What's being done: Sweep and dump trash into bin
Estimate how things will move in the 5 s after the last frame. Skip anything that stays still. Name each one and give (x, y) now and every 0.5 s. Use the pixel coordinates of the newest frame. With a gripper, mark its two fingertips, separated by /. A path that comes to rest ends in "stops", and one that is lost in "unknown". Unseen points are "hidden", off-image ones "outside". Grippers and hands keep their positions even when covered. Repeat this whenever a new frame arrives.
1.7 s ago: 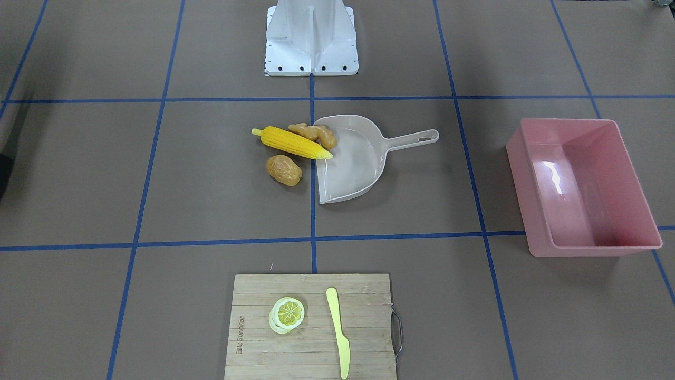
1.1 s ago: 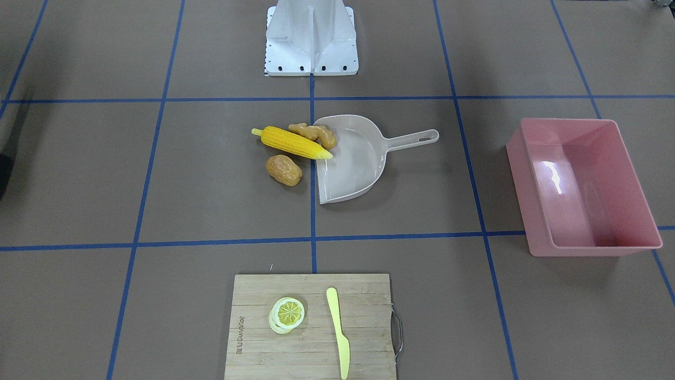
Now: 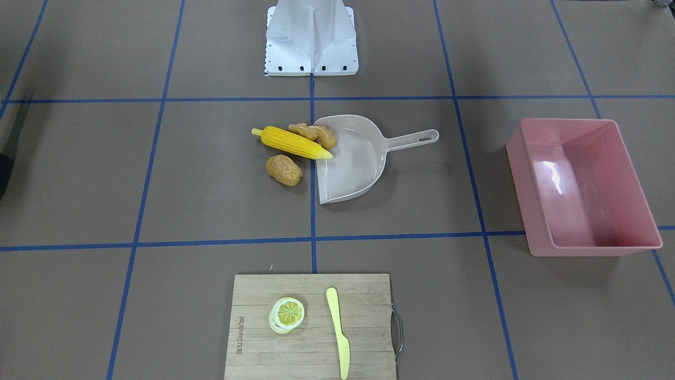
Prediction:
white brush with black bristles: (2, 173) (2, 173) (2, 173) (2, 173) (2, 173) (2, 173) (2, 173) (2, 173) (4, 170) (9, 161) (13, 151)
robot's left gripper: outside/(674, 95) outside/(674, 95) outside/(671, 96) outside/(642, 103) (623, 144)/(583, 126) (564, 160)/(527, 134) (546, 164)/(511, 136) (515, 162)/(488, 130) (500, 156)/(476, 122) (486, 154)/(465, 119) (474, 155)/(457, 120)
robot's right gripper: outside outside outside outside outside outside outside (2, 168)/outside (18, 148)/outside (12, 139)/outside (2, 131)/outside

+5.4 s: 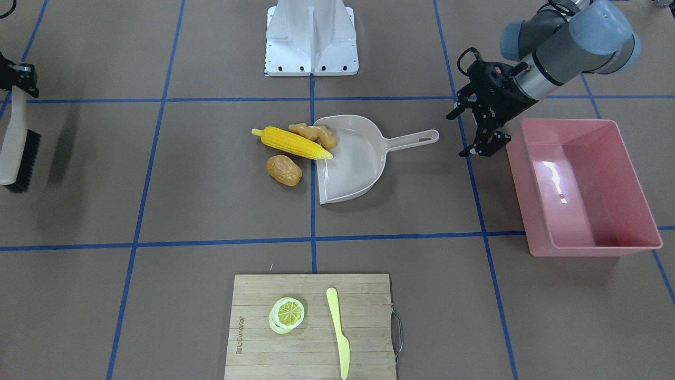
white brush with black bristles: (17, 145) (93, 141) (168, 138) (233, 136) (245, 144) (264, 148) (288, 149) (313, 150) (324, 150) (328, 151) (245, 166)
yellow corn cob: (292, 142) (292, 142) (292, 142) (292, 143) (293, 143) (302, 144) (321, 145) (339, 145) (347, 144) stops
tan ginger root: (314, 134) (314, 134) (314, 134) (314, 134) (314, 134) (321, 133) (334, 131) (347, 129) (354, 127) stops
brown potato: (284, 170) (284, 170) (284, 170) (284, 170) (284, 170) (294, 172) (314, 175) (335, 178) (347, 177) (354, 174) (354, 174)
robot's left gripper: (461, 157)/(448, 122) (439, 154)/(427, 122) (416, 156)/(405, 126) (402, 161)/(393, 131) (395, 163)/(385, 134) stops
robot's right gripper: (23, 112)/(11, 113) (120, 99)/(109, 101) (206, 88)/(194, 89) (232, 90)/(222, 92) (243, 100)/(232, 101) (269, 104)/(259, 105) (292, 101)/(282, 102) (317, 99)/(307, 101) (331, 96)/(322, 98) (329, 96)/(319, 98) (270, 110)/(259, 111)

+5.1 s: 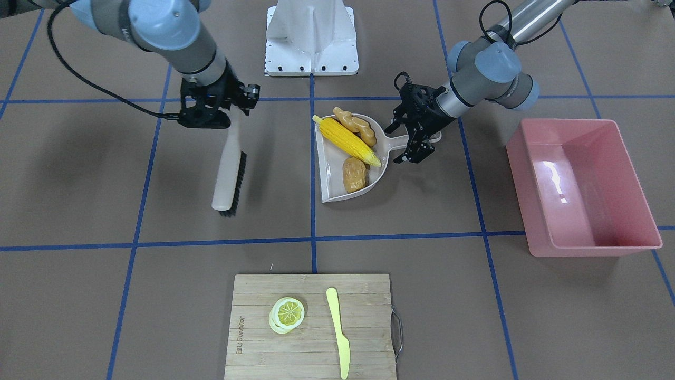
grey dustpan: (359, 154) (359, 154) (360, 153) (362, 152) (366, 148) (378, 147) (426, 154) (479, 159) (549, 158) (608, 157) (629, 157)
white brush with black bristles: (229, 169) (153, 167) (76, 165) (29, 164) (17, 164) (6, 164) stops
yellow corn cob: (347, 140) (347, 140) (346, 140) (348, 138) (352, 135) (364, 134) (408, 138) (457, 141) (524, 141) (580, 141) (605, 141)
tan ginger root: (355, 125) (355, 124) (354, 124) (355, 122) (360, 119) (372, 117) (413, 119) (460, 120) (524, 121) (579, 122) (604, 122)
brown potato: (354, 174) (356, 174) (357, 173) (359, 172) (364, 168) (377, 167) (427, 173) (481, 178) (551, 175) (610, 172) (628, 169)
robot's left gripper: (392, 164)/(383, 136) (390, 162)/(383, 142) (387, 158)/(383, 146) (386, 157)/(383, 147) (387, 156)/(384, 145) (405, 150)/(401, 139) (453, 154)/(446, 143) (512, 153)/(503, 141) (586, 146)/(575, 135) (647, 142)/(635, 132) outside/(666, 133)
robot's right gripper: (251, 116)/(240, 117) (155, 134)/(143, 134) (78, 135)/(66, 136) (35, 133)/(23, 134) (14, 138)/(3, 139) (11, 136)/(1, 138) (11, 138)/(1, 139) (16, 138)/outside (7, 141)/outside outside outside

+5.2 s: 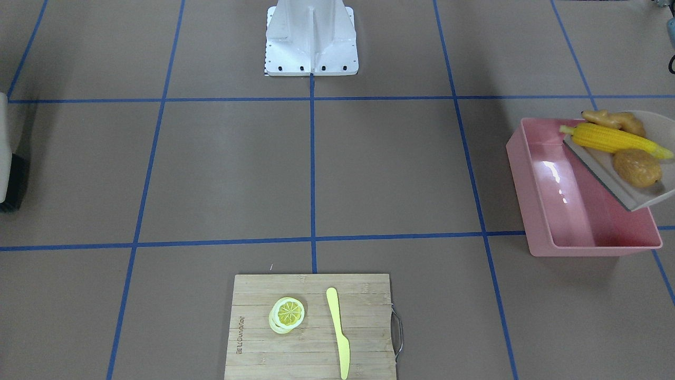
grey dustpan: (639, 156) (648, 168) (656, 180) (650, 189) (647, 192) (593, 188) (522, 183) (451, 178) (407, 171) (377, 162) (362, 155)
yellow corn cob: (616, 140) (596, 153) (576, 166) (554, 178) stops
tan ginger root: (616, 122) (610, 139) (603, 156) (577, 184) stops
brown potato: (637, 168) (592, 180) (548, 192) (548, 202) stops
robot's left gripper: outside/(670, 134) outside outside outside outside outside (611, 181)/(601, 171) (499, 182)/(494, 170) (429, 176)/(427, 165) (400, 167)/(397, 156) (387, 160)/(385, 149)

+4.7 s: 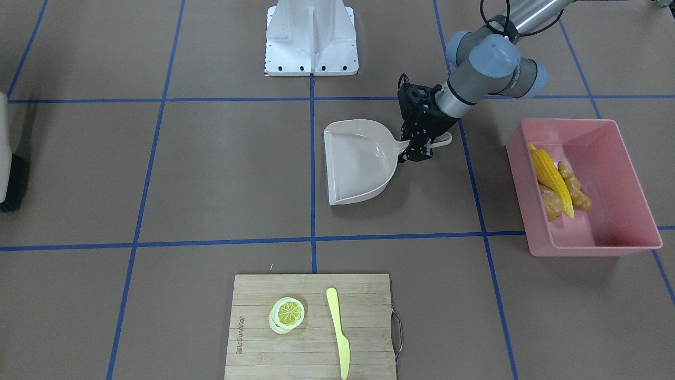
grey dustpan: (367, 159) (359, 153) (357, 149) (359, 147) (363, 150) stops
robot's left gripper: (395, 164)/(393, 154) (385, 159)/(383, 149) (384, 158)/(383, 148) (386, 155)/(385, 145) (392, 157)/(390, 144) (414, 171)/(406, 142) (497, 195)/(474, 165) (604, 196)/(562, 170) (671, 168)/(628, 150) outside outside

